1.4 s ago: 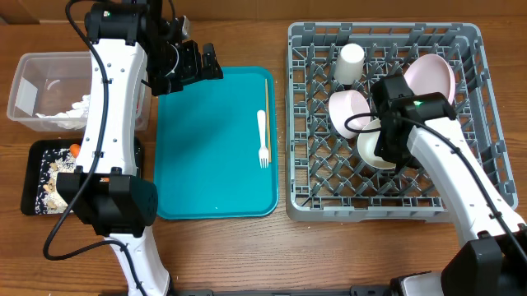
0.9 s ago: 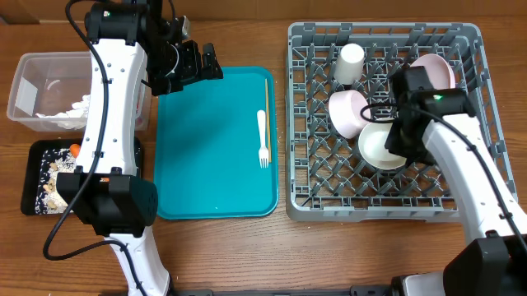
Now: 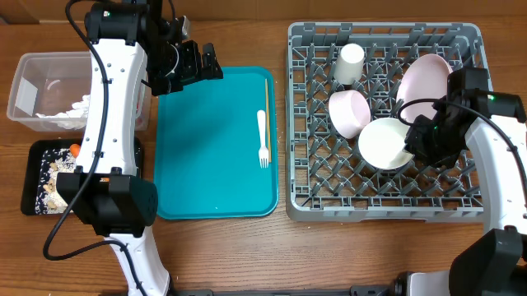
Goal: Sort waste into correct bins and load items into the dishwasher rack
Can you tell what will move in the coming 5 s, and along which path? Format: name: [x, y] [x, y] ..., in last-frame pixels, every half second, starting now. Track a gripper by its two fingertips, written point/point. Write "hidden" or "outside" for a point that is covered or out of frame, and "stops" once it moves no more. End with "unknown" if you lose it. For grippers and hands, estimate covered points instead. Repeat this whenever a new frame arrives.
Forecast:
white bowl: [385, 143] [386, 143] [386, 142] [387, 141] [398, 134] [409, 127] [404, 131] [400, 135] [394, 140] [388, 146] [385, 148]
robot's right gripper: [405, 150]/[415, 156] [405, 150]/[414, 154] [405, 152]/[413, 156] [411, 156]/[411, 156] [458, 146]/[459, 146] [452, 138]/[452, 138] [424, 152]/[424, 152] [422, 145]/[422, 145] [405, 146]/[405, 146] [404, 150]/[405, 150] [400, 154]/[400, 154]

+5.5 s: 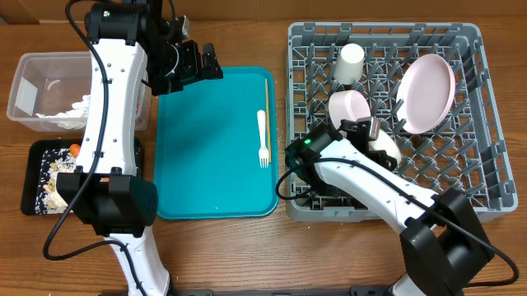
white bowl: [379, 150] hidden hidden hidden hidden [352, 172] stops
robot's right gripper: [394, 165]/[396, 165] [374, 184]/[401, 182] [340, 177]/[380, 175] [331, 155]/[332, 155] [270, 154]/[270, 154] [244, 152]/[247, 151] [253, 145]/[264, 144] [263, 131]/[274, 132] [260, 138]/[271, 139] [263, 149]/[273, 149] [267, 151]/[272, 151]

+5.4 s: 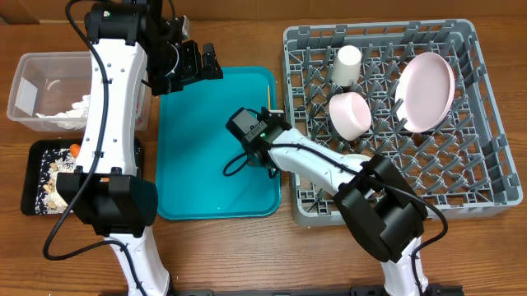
white plastic fork: hidden hidden hidden [385, 90] [395, 93] [398, 107] [393, 124] stops
robot's right gripper: [272, 154]/[274, 154] [273, 154]/[275, 154] [270, 139]/[271, 139] [358, 107]/[359, 107] [401, 103]/[402, 103] [400, 108]/[401, 108] [391, 115]/[407, 117] [336, 102]/[346, 103] [260, 137]/[270, 135] [255, 138]/[265, 137] [260, 139]/[270, 137]

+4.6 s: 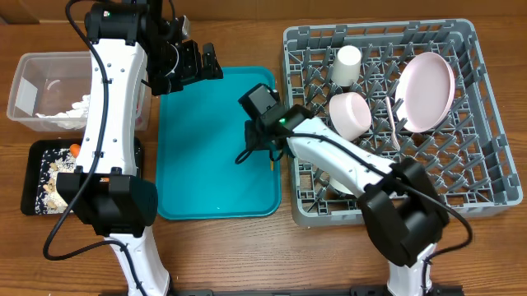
wooden chopstick: [270, 127] [270, 127] [270, 127] [270, 127] [265, 129] [264, 129] [263, 123] [283, 103] [374, 79] [408, 79] [398, 96]
robot's right gripper: [256, 138]/[266, 137] [261, 138]/[271, 137] [261, 135]/[273, 134] [262, 137]/[273, 136] [265, 140]/[269, 139] [266, 139]/[267, 139] [267, 138]/[267, 138] [287, 116]/[287, 116] [379, 92]/[379, 92] [414, 91]/[415, 91] [399, 102]/[400, 102]

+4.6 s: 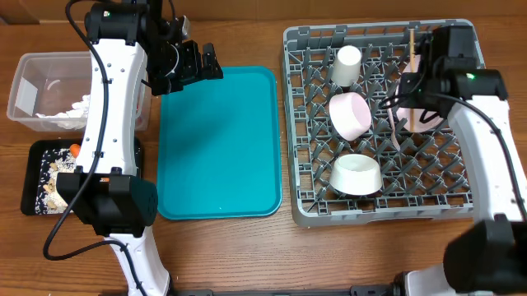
wooden chopstick: [412, 80] [394, 100] [377, 120] stops
robot's right gripper: [410, 94]/[410, 94] [398, 102]/[401, 102] [387, 104]/[410, 104] [379, 79]/[422, 83] [379, 79]/[421, 84] [379, 79]/[421, 84] [379, 79]/[421, 84] [401, 71]/[451, 74] [427, 93]/[490, 90] [449, 160]/[522, 146] [456, 226]/outside

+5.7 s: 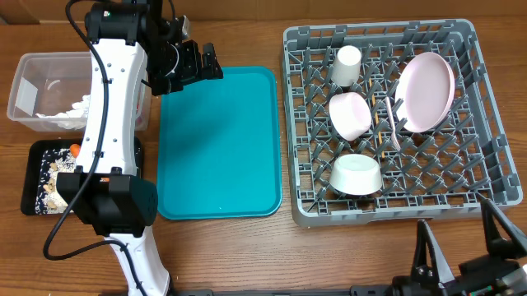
robot's left gripper: [184, 88]/[222, 74] [184, 88]/[222, 74] [184, 88]/[222, 74] [184, 88]/[222, 74] [184, 88]/[222, 74] [184, 88]/[222, 74] [184, 88]/[222, 74] [179, 86]/[218, 74] [149, 90]/[209, 96] [121, 185]/[181, 200] [138, 219]/[189, 226]
robot's right gripper: [421, 220]/[483, 200] [393, 179]/[447, 161] [377, 168]/[425, 152] [371, 167]/[415, 155] [361, 175]/[405, 162] [366, 172]/[410, 162] stops

